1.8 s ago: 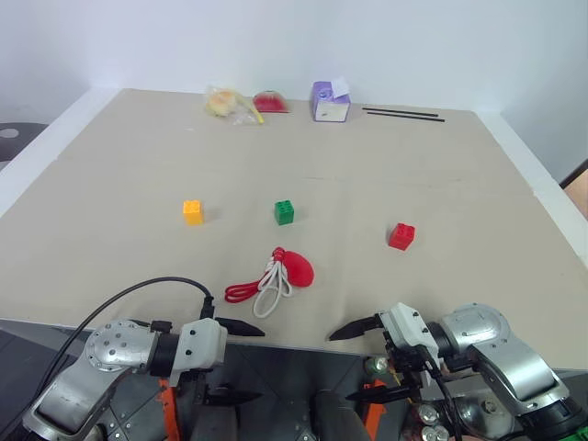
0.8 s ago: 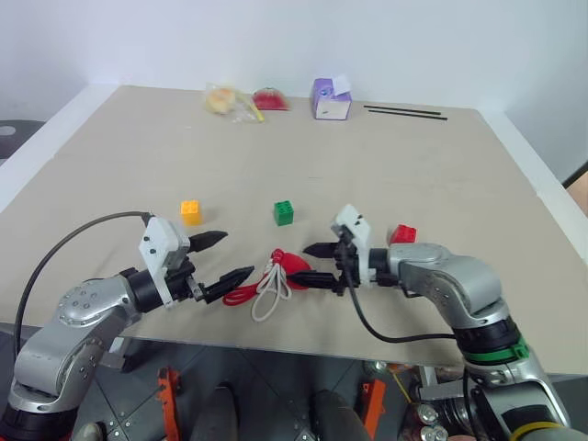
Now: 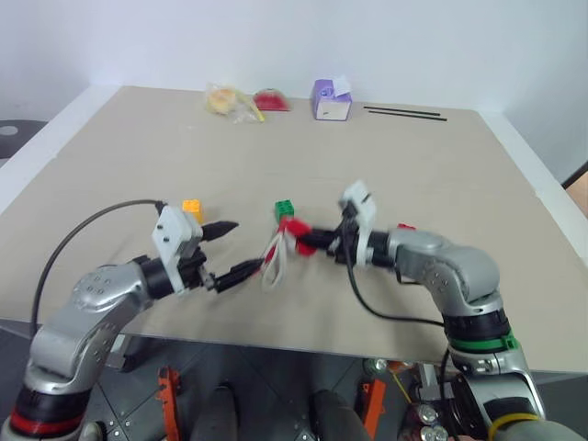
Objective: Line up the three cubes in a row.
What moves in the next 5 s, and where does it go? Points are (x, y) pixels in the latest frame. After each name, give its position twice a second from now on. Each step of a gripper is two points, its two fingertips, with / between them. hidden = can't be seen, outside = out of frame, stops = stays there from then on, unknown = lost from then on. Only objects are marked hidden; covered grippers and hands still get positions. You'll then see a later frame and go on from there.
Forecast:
red pouch with red and white cords: (284, 247) (401, 204) (502, 209) stops
red cube: (401, 236) (401, 236) (401, 236) (401, 236) (401, 236) (403, 236) (403, 227) (367, 250) (355, 268) stops
left gripper: (239, 224)/(265, 259) (291, 188)/(317, 222) (328, 171)/(354, 206) (320, 183)/(345, 219) (309, 199)/(329, 239) (309, 200)/(330, 239) (307, 201)/(328, 240) (283, 223)/(300, 263) (279, 243)/(291, 288) (280, 245)/(293, 290) (254, 216)/(280, 244)
right gripper: (298, 235)/(296, 240) (418, 194)/(420, 198) (521, 198)/(527, 202) (478, 179)/(531, 188) (393, 221)/(443, 224) (395, 229)/(426, 232) (394, 225)/(415, 228) (364, 243)/(358, 261) (353, 255)/(347, 281) (343, 258)/(350, 293) (326, 198)/(311, 225)

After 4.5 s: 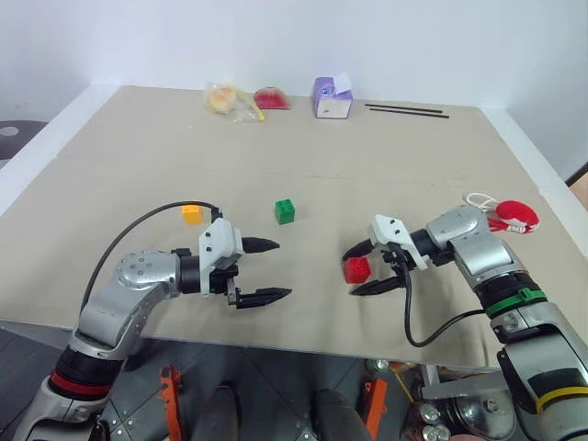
green cube: (284, 212) (284, 212) (284, 212) (284, 212) (284, 212) (287, 233) (290, 260) (293, 269) (294, 267) stops
left gripper: (280, 245)/(293, 290) (254, 216)/(280, 244) (265, 209)/(289, 232) (270, 205)/(291, 229) (275, 201)/(293, 226) (279, 224)/(290, 245) (282, 250)/(287, 269) (284, 252)/(290, 271) (281, 232)/(293, 256) (278, 213)/(296, 240) (221, 202)/(256, 213)
right gripper: (343, 258)/(350, 293) (326, 198)/(311, 225) (328, 187)/(311, 216) (328, 187)/(310, 216) (328, 186)/(309, 217) (340, 201)/(328, 236) (353, 218)/(349, 259) (357, 223)/(356, 267) (351, 216)/(346, 258) (344, 209)/(337, 249) (330, 198)/(321, 236)

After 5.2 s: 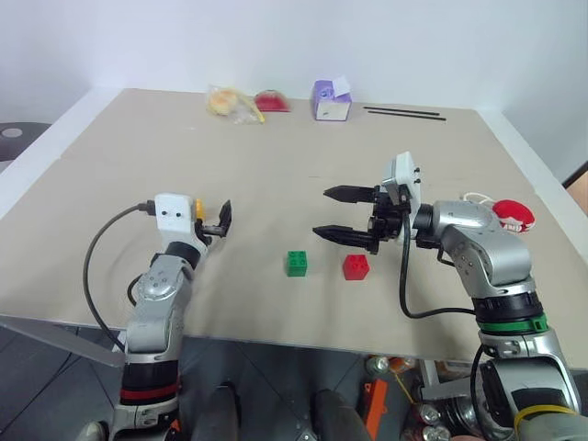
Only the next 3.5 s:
yellow cube: (193, 212) (193, 212) (195, 210) (217, 235) (245, 266) (243, 265) stops
left gripper: (184, 199)/(229, 199) (177, 208)/(215, 206) (186, 209)/(203, 208) (211, 232)/(225, 238) (243, 259)/(252, 277) (244, 251)/(250, 276) (245, 243)/(248, 276) (248, 225)/(252, 260)
right gripper: (322, 193)/(312, 230) (316, 188)/(306, 226) (316, 189)/(306, 226) (324, 208)/(321, 248) (334, 231)/(339, 276) stops

